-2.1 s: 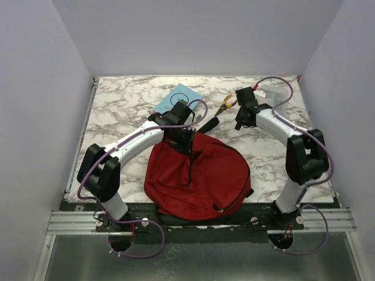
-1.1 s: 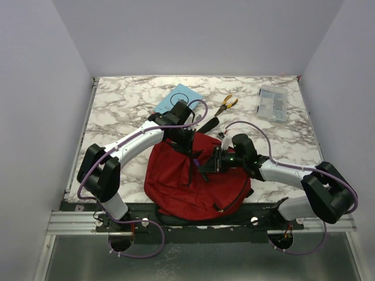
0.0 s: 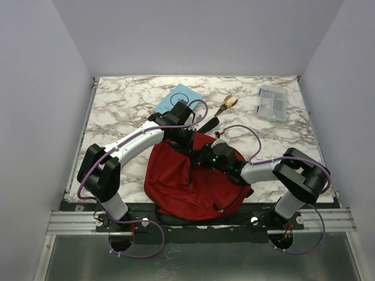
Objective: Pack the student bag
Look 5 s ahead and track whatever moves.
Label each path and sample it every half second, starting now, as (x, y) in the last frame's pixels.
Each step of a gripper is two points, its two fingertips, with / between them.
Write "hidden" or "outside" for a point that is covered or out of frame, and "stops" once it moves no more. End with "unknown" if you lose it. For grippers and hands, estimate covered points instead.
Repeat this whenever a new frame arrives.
robot's right gripper: (189, 156)/(191, 157) (187, 154)/(191, 156) (195, 157)/(202, 160) (198, 157)/(210, 161) (199, 157)/(207, 160) (205, 160)/(205, 160) (205, 160)/(205, 160) (210, 157)/(210, 157) (209, 153)/(210, 154) (213, 150)/(223, 152) (203, 161)/(212, 157)

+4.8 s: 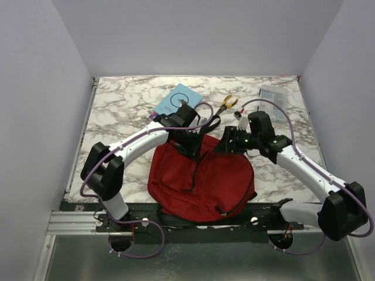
robot's left gripper: (193, 158)/(199, 160) (172, 136)/(186, 138) (166, 132)/(182, 132) (168, 134)/(184, 134) (170, 135)/(185, 134) (167, 148)/(181, 146) (174, 188)/(182, 185) (181, 198)/(185, 190) (181, 197)/(185, 188) (182, 194)/(183, 192) (180, 191)/(180, 191)
robot's right gripper: (213, 151)/(223, 151) (192, 177)/(199, 169) (183, 191)/(187, 180) (184, 188)/(187, 179) (185, 184)/(186, 183) (182, 184)/(182, 184) (181, 177)/(181, 177) (182, 177)/(182, 177) (181, 177)/(181, 177) (182, 177)/(182, 177) (190, 161)/(190, 161)

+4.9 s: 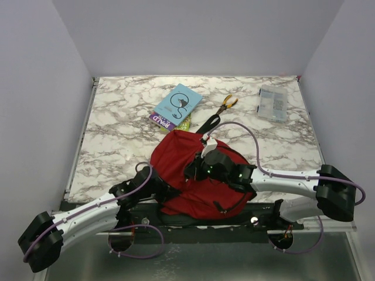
robot's left gripper: (181, 192)/(181, 192) (178, 191)/(178, 191) (177, 194)/(185, 190) (179, 190)/(189, 188) (180, 188)/(191, 187) (180, 188)/(191, 187) (181, 190)/(192, 188) (186, 188)/(193, 187) (190, 188)/(195, 188) (191, 189)/(194, 189) (188, 195)/(188, 195)
robot's right gripper: (185, 169)/(185, 169) (194, 145)/(194, 145) (194, 161)/(199, 159) (191, 169)/(195, 168) (189, 174)/(192, 173) (190, 176)/(192, 175) (190, 175)/(191, 175) (190, 175)/(190, 175) (191, 174)/(191, 174) (191, 173)/(191, 173) (196, 162)/(196, 162)

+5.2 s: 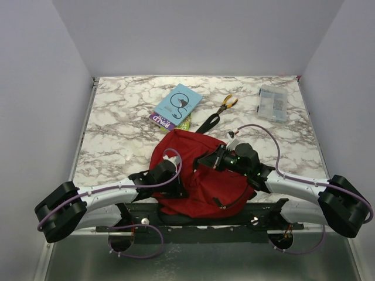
robot's left gripper: (188, 196)/(188, 196) (188, 183)/(198, 184) (192, 183)/(194, 184) (192, 195)/(192, 195) (189, 202)/(189, 202) stops
robot's right gripper: (199, 159)/(199, 159) (198, 161)/(198, 161) (197, 162)/(197, 162) (197, 166)/(197, 166) (210, 136)/(210, 136) (193, 159)/(199, 156) (189, 169)/(195, 165) (189, 170)/(195, 165) (186, 180)/(191, 175) (189, 179)/(193, 175) (190, 184)/(194, 179)

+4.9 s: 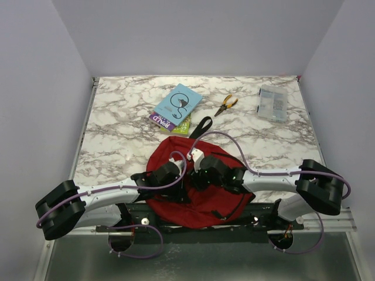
red backpack: (199, 181) (199, 181) (200, 181) (200, 181) (199, 181) (197, 181) (187, 179) (180, 178) stops
robot's left gripper: (190, 202)/(190, 202) (191, 201)/(191, 201) (191, 201)/(191, 201) (191, 201)/(191, 201) (190, 199)/(192, 199) (191, 188)/(203, 190) (200, 185)/(212, 187) (212, 177)/(224, 179) (216, 175)/(218, 175) (198, 173)/(210, 175) (172, 166)/(187, 167)
robot's right gripper: (189, 183)/(194, 177) (194, 177)/(194, 177) (207, 154)/(207, 154) (209, 148)/(214, 147) (220, 151)/(235, 152) (232, 164)/(249, 170) (217, 165)/(221, 167) (204, 155)/(206, 156) (208, 151)/(214, 154) (222, 157)/(234, 157) (210, 173)/(224, 167)

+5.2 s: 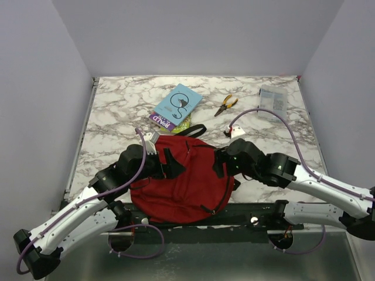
robot's left gripper: (170, 167)/(185, 168) (166, 168)/(182, 168) (166, 168)/(182, 169) (166, 169)/(182, 169) (174, 174)/(189, 175) (196, 197)/(206, 200) (206, 198)/(212, 199) (206, 200)/(206, 200) (201, 200)/(208, 203) (213, 165)/(226, 170) (216, 167)/(219, 168)
robot's right gripper: (214, 166)/(229, 161) (202, 203)/(210, 194) (200, 210)/(206, 202) (203, 210)/(205, 207) (205, 201)/(205, 201) (208, 186)/(208, 186) (211, 180)/(211, 180) (235, 157)/(235, 157) (228, 147)/(228, 147) (223, 152)/(223, 152) (222, 152)/(222, 152)

